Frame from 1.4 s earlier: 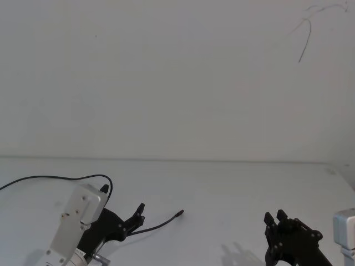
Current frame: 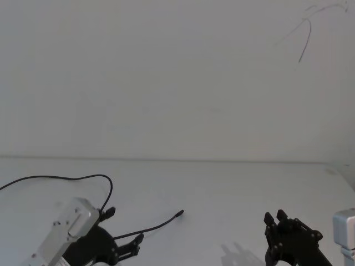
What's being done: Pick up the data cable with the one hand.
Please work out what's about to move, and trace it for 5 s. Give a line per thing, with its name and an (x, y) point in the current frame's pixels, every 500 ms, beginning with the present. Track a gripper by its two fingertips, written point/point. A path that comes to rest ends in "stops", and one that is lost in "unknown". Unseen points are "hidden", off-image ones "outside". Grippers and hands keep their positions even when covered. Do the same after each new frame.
black data cable: (97, 201) (97, 201) (97, 201) (97, 201) (97, 201) (97, 200) (94, 198) (94, 200) (92, 209) (91, 222) (90, 229)
black electric screwdriver: (274, 250) (274, 250) (274, 250) (274, 250) (274, 250) (274, 250) (274, 250) (274, 250) (274, 250) (274, 250) (273, 242)
robot's left gripper: (116, 209)/(143, 235) (117, 216)/(141, 244) (130, 205)/(149, 228) (126, 229)/(137, 243) (119, 223)/(141, 248) (130, 228)/(141, 241) (135, 234)/(136, 236) (132, 224)/(133, 226) (110, 235)/(111, 238) (95, 263)/(96, 265) outside
robot's right gripper: (266, 215)/(276, 212) (266, 215)/(276, 212) (266, 215)/(276, 212) (266, 215)/(276, 212) (266, 215)/(276, 212) (266, 215)/(276, 212) (266, 215)/(276, 212) (266, 215)/(276, 212) (266, 215)/(276, 212) (266, 215)/(276, 212) (268, 206)/(277, 204)

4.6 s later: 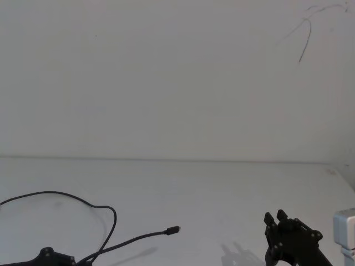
black electric screwdriver: (274, 250) (270, 237) (247, 219) (216, 213) (206, 217) (197, 221) (196, 221) (197, 221) (198, 221) (195, 220) (193, 220)
robot's left gripper: (94, 265)/outside outside outside stops
robot's right gripper: (266, 215)/(276, 212) (267, 202)/(277, 200) (246, 179)/(255, 179) (210, 173)/(219, 172) (198, 178)/(207, 176) (192, 182)/(201, 180) (191, 181)/(200, 179) (192, 184)/(201, 181) (194, 183)/(203, 180) (194, 178)/(203, 176) (190, 180)/(199, 178)

